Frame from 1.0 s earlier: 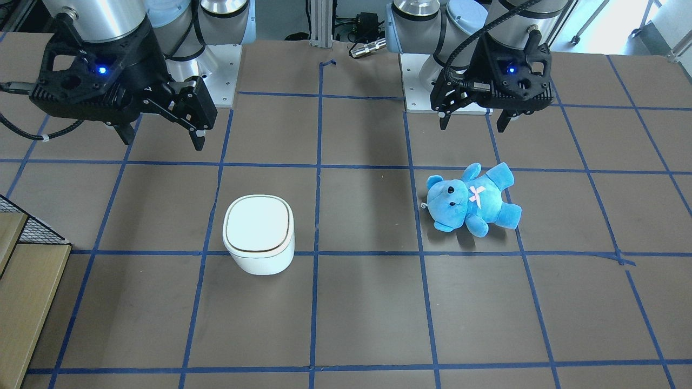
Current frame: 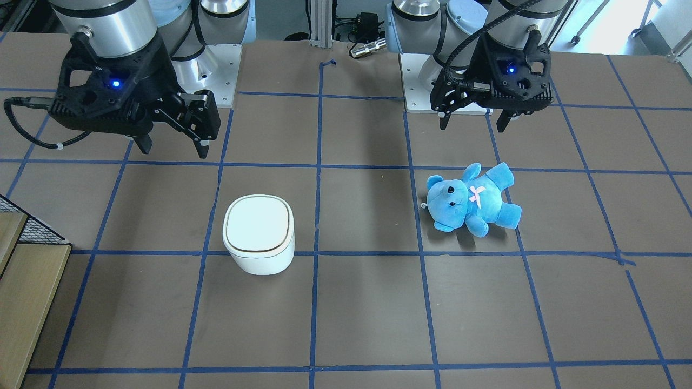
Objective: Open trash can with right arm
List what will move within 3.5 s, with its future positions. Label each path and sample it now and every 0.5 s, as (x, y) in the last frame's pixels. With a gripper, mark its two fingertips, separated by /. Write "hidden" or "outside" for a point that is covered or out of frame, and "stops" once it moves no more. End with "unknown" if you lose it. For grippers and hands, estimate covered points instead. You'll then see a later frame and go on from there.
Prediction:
white trash can lid: (258, 221) (258, 221) (258, 221) (258, 221) (260, 220) (265, 216) (270, 212) (270, 212)
robot's right gripper: (204, 153)/(148, 147) (220, 196)/(206, 194) (226, 216)/(226, 216) (232, 225)/(232, 225) (232, 224)/(232, 224) (226, 190)/(193, 186) (215, 147)/(152, 140) (216, 143)/(153, 137)

